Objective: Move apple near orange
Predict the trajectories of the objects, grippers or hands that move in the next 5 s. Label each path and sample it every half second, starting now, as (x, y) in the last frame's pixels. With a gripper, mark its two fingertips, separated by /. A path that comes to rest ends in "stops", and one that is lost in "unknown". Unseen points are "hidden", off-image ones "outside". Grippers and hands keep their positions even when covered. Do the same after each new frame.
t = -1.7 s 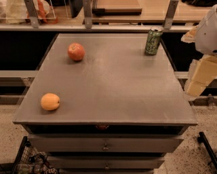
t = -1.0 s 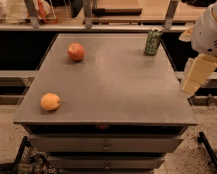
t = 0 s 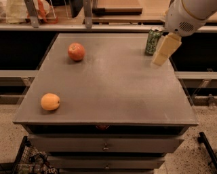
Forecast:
robot gripper: (155, 66)/(161, 19) (144, 59)/(150, 15) (131, 57)/(135, 16) (114, 59)/(117, 20) (96, 59)/(100, 21) (83, 62)/(92, 27) (74, 64)/(86, 32) (68, 65)/(81, 36) (65, 64)/(78, 39) (68, 60)/(78, 39) (71, 56)/(78, 39)

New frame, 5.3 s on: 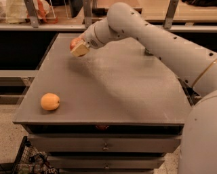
red apple: (79, 47) (79, 43) (78, 43) (76, 46) (75, 48) (74, 57) (72, 70) (73, 80) (73, 88) stops
robot gripper: (73, 54)/(78, 39) (74, 50)/(78, 34) (74, 52)/(77, 34) (73, 55)/(75, 36) (72, 57)/(73, 38) (71, 68)/(71, 47) (69, 81)/(68, 59) (69, 91)/(68, 68) (69, 100)/(68, 76) stops

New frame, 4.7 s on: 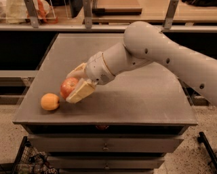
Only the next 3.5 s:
red apple: (72, 89) (71, 88) (73, 94) (75, 101) stops
robot gripper: (68, 101)/(67, 77) (67, 99)/(67, 76) (70, 105)/(68, 71) (74, 111)/(71, 65) (79, 110)/(74, 64) (87, 109)/(80, 63) (104, 108)/(95, 62) (120, 107)/(110, 61)

